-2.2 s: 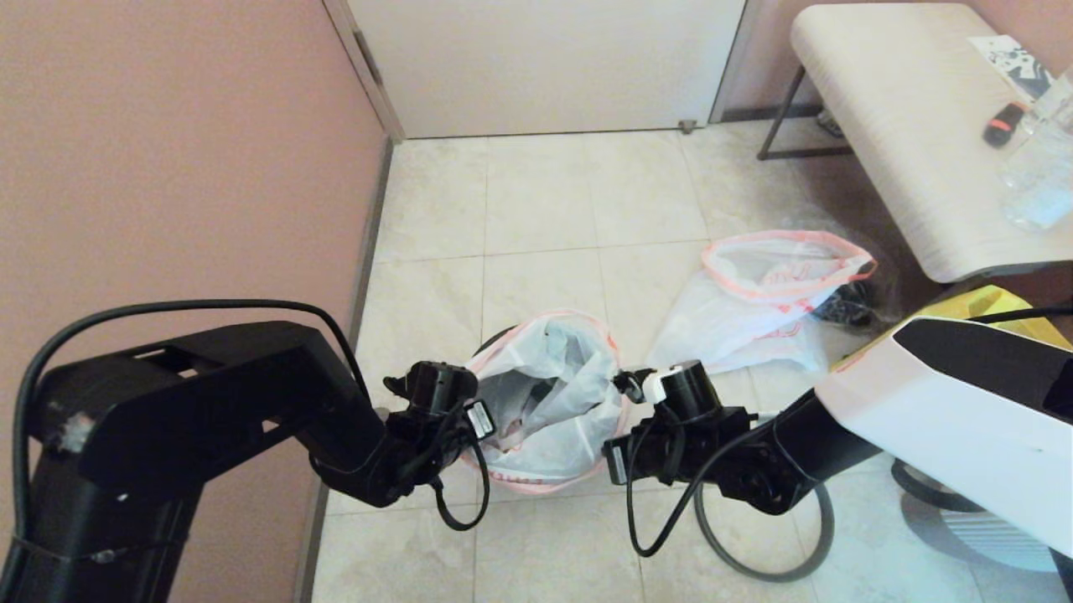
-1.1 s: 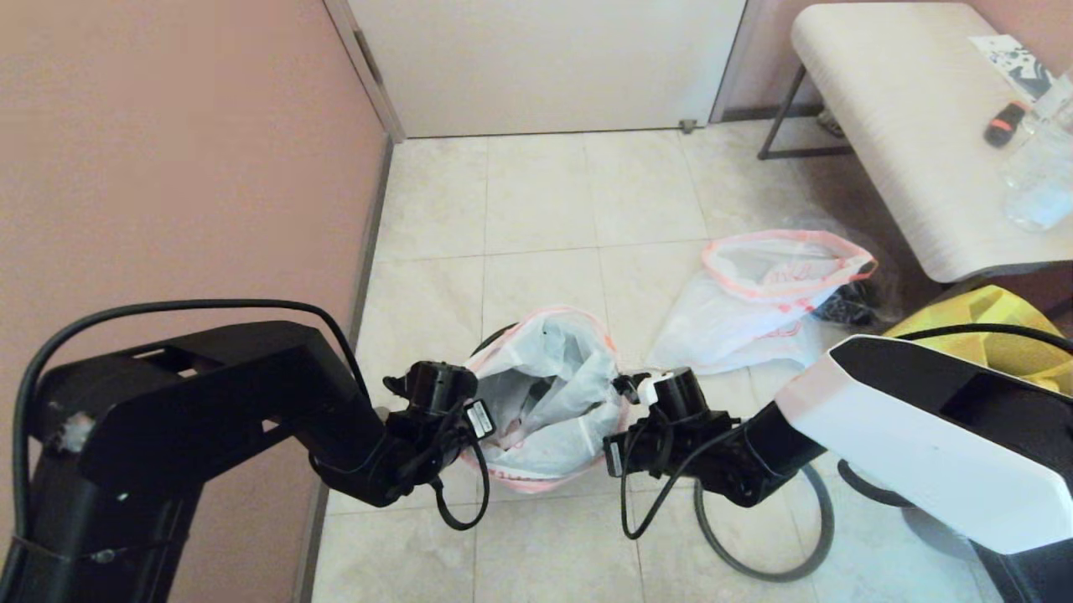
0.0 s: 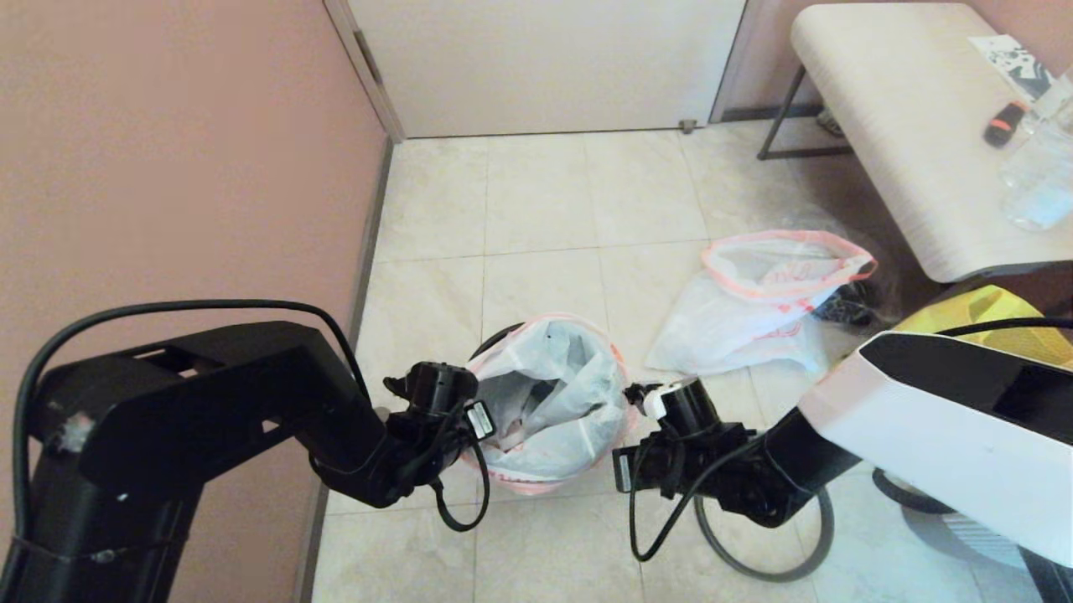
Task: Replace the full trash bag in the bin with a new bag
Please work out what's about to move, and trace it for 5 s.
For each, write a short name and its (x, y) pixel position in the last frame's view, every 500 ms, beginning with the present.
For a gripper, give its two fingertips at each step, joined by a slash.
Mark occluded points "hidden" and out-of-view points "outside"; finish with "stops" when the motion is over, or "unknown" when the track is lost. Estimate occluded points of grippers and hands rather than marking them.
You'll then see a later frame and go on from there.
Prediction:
white drawstring trash bag: (545, 405) (545, 410) (539, 416) (534, 420) stops
robot's left gripper: (467, 423)/(473, 420) (462, 431)/(469, 428) (459, 443)/(487, 429) (427, 456)/(480, 434) (431, 445)/(486, 420) (473, 408)/(475, 408) (440, 371)/(449, 371) (421, 342)/(463, 359) (431, 349)/(483, 373) (449, 361)/(481, 377) (467, 366)/(468, 366)
robot's right gripper: (620, 457)/(621, 457) (628, 435)/(630, 434) (634, 424)/(635, 424) (635, 424)/(636, 424) (635, 426)/(636, 426) (634, 420)/(635, 420) (635, 419)/(636, 419) (632, 421)/(633, 421) (627, 415)/(629, 415) (631, 410)/(632, 410) (631, 406)/(632, 406)

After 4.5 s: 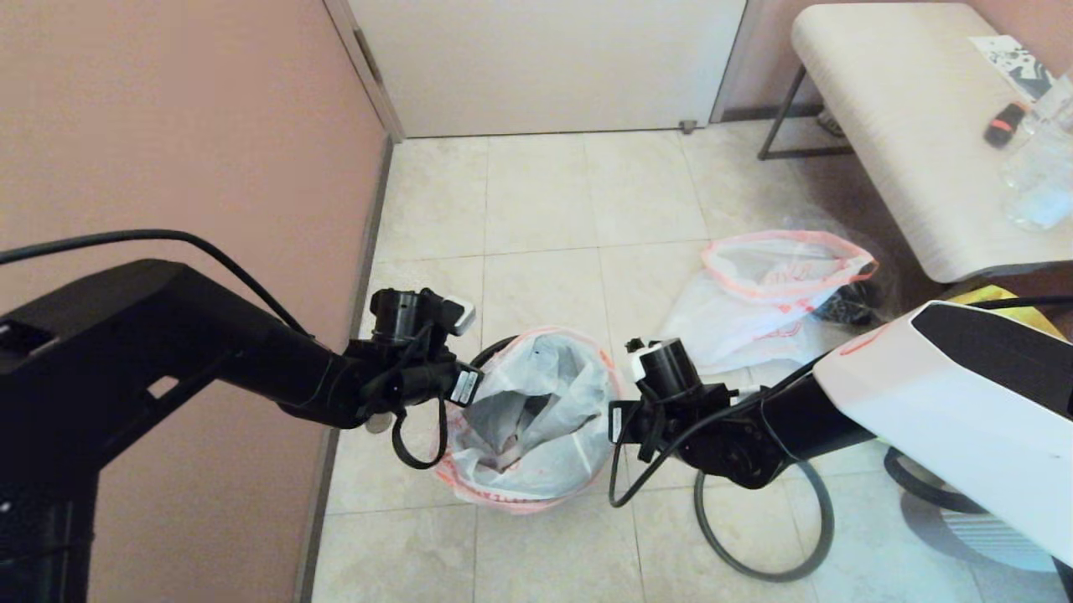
white drawstring trash bag: (528, 420) (529, 420) (530, 420) (531, 422) (534, 426) (539, 429) (545, 430) (550, 432) stops
round dark trash bin: (530, 420) (530, 420) (530, 420) (533, 424) (536, 428) (541, 430) (547, 432) stops
robot's left gripper: (451, 362)/(481, 376) (467, 364)/(468, 365) (460, 357)/(461, 357) (460, 358)/(461, 359) (467, 368)/(468, 368) (454, 378)/(484, 379) (432, 364)/(481, 366) (463, 356)/(478, 356) (480, 368)/(481, 368) stops
robot's right gripper: (631, 410)/(632, 410) (631, 406)/(632, 406) (627, 405)/(628, 405) (624, 405)/(626, 405) (624, 406)/(626, 406) (624, 406)/(626, 406) (624, 406)/(625, 406) (624, 408)/(625, 408) (623, 400)/(624, 400) (590, 350)/(591, 350) (568, 353)/(569, 353)

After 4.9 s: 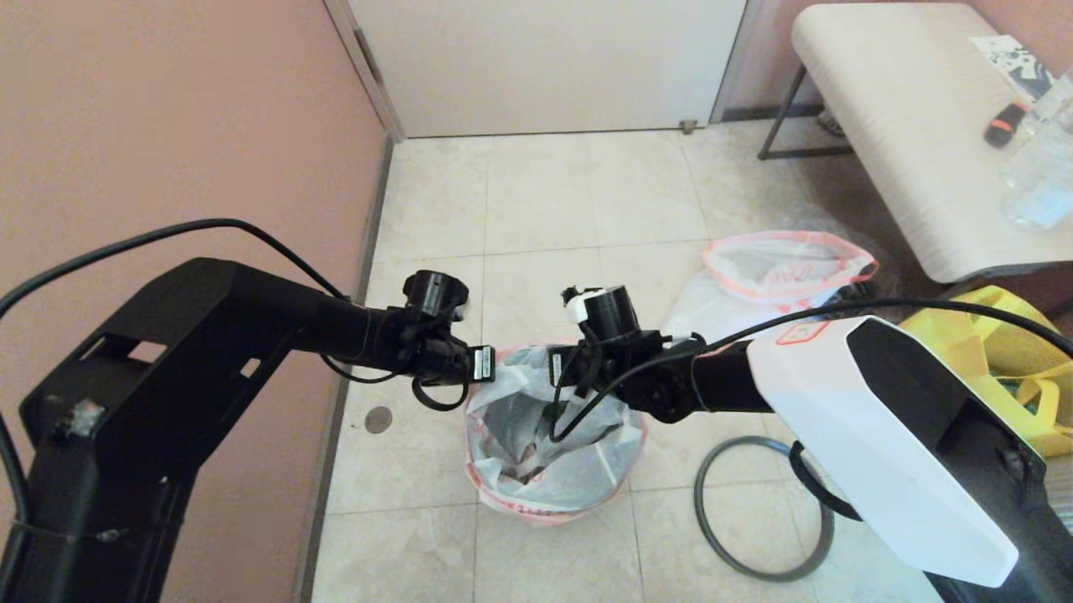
white drawstring trash bag: (555, 432) (554, 431) (553, 430) (552, 429) (551, 431) (550, 433) (550, 434) (554, 440) (570, 449) (573, 441) (578, 444)
round dark trash bin: (555, 434) (554, 433) (553, 432) (552, 432) (552, 432) (552, 433) (552, 434) (555, 440) (572, 449) (575, 441) (580, 444)
robot's left gripper: (482, 374)/(483, 374) (480, 374)/(481, 374) (479, 376)/(480, 376) (480, 382)/(481, 382) (468, 384)/(469, 384) (464, 365)/(465, 365) (436, 309)/(437, 309) (434, 287)/(435, 287) (433, 283)/(435, 283) (434, 281)/(435, 281) (427, 266)/(428, 266)
robot's right gripper: (570, 352)/(571, 352) (576, 348)/(577, 348) (587, 339)/(588, 339) (594, 332)/(595, 331) (604, 339)/(605, 339) (579, 337)/(580, 337) (551, 402)/(552, 402) (562, 450)/(563, 449) (611, 464)/(612, 463) (621, 454)/(621, 453) (592, 420)/(593, 419)

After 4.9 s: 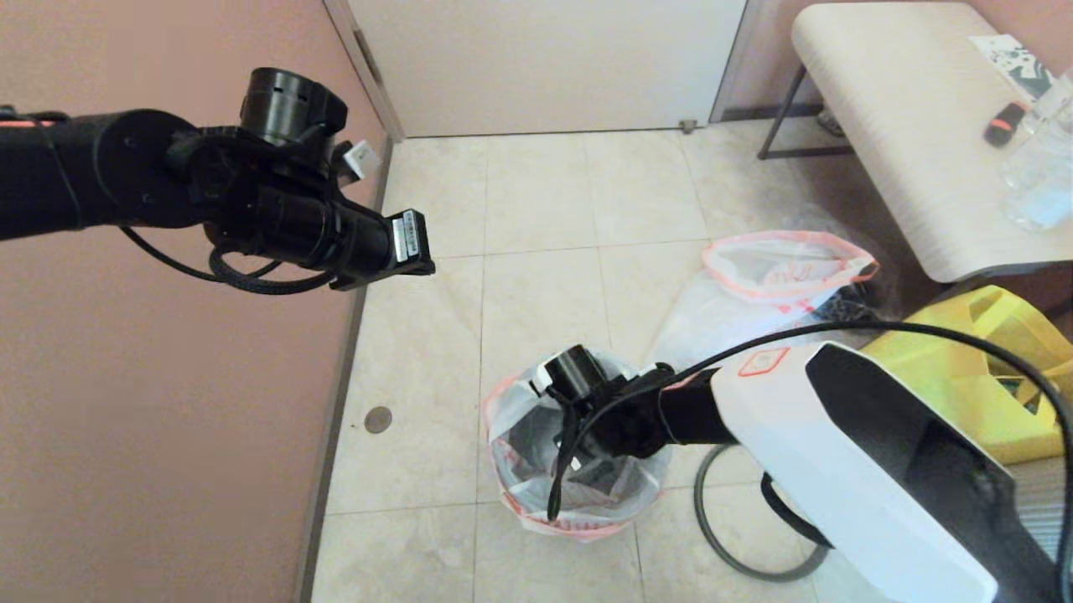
gray bin rim ring: (765, 508) (765, 508) (765, 508) (765, 508) (765, 508) (746, 491) (739, 480) (768, 407) (723, 305) (623, 389) (558, 471)
robot's left gripper: (429, 269)/(430, 269) (421, 254)/(422, 253) (449, 267)/(450, 267) (474, 283)/(475, 283) (473, 281)/(474, 280) (472, 282)/(473, 281) (469, 276)/(470, 276) (476, 266)/(478, 266) (440, 226)/(441, 226) (427, 219)/(428, 219) (434, 229)/(436, 229)
robot's right gripper: (591, 425)/(592, 425) (743, 431)/(744, 430) (817, 447)/(819, 447) (794, 471)/(811, 465) (773, 462)/(809, 450) (782, 460)/(805, 452) (800, 462)/(803, 461) (846, 404)/(850, 403) (852, 274)/(858, 273) (672, 365)/(677, 364) (647, 428)/(651, 427)

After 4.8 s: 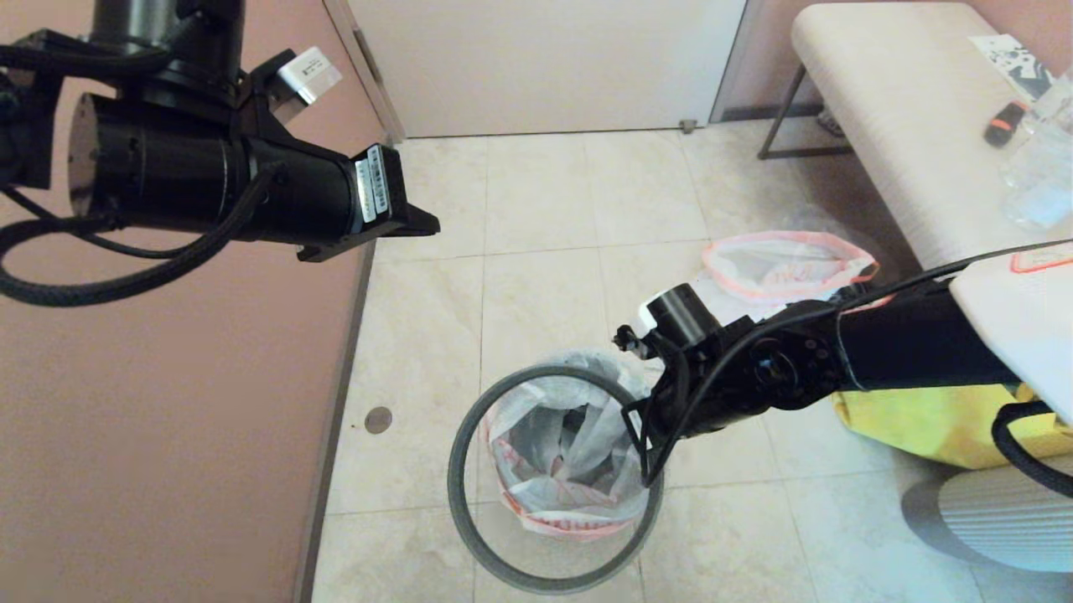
gray bin rim ring: (555, 479) (563, 459) (571, 439) (580, 430) (581, 438) (569, 451) stops
robot's left gripper: (433, 227)/(434, 226) (435, 230)/(437, 230) (435, 228)/(436, 228) (435, 229)/(437, 228) (435, 228)/(437, 228) (432, 228)/(433, 227) (442, 240)/(444, 240) (445, 246)/(447, 245) (479, 331)/(480, 331) (498, 399)/(499, 399) (502, 432)/(503, 432)
robot's right gripper: (646, 423)/(650, 421) (637, 403)/(641, 402) (649, 393)/(653, 392) (660, 391)/(663, 390) (663, 398)/(666, 396) (645, 407)/(649, 406) (652, 401)/(665, 395) (616, 409)/(664, 393) (618, 436)/(647, 430) (625, 434)/(626, 434) (624, 435)/(625, 435)

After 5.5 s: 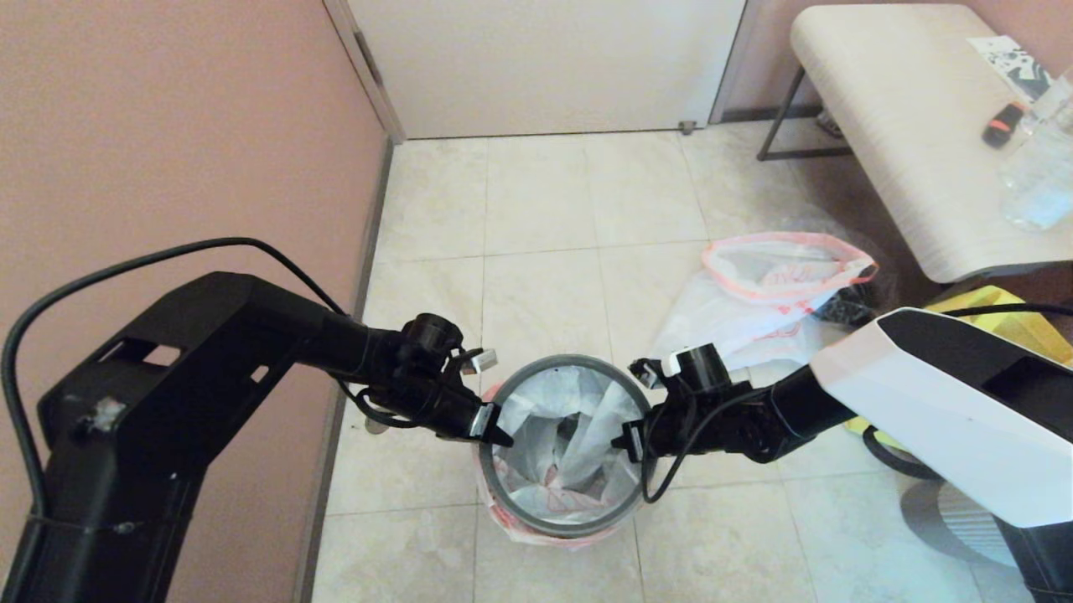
robot's left gripper: (502, 444)/(503, 444) (497, 402)/(498, 402) (374, 343)/(375, 343) (92, 444)/(94, 443) outside outside outside outside outside stops
robot's right gripper: (623, 440)/(624, 440) (645, 401)/(646, 401) (814, 426)/(815, 425) (1068, 451)/(1071, 452) outside outside outside outside stops

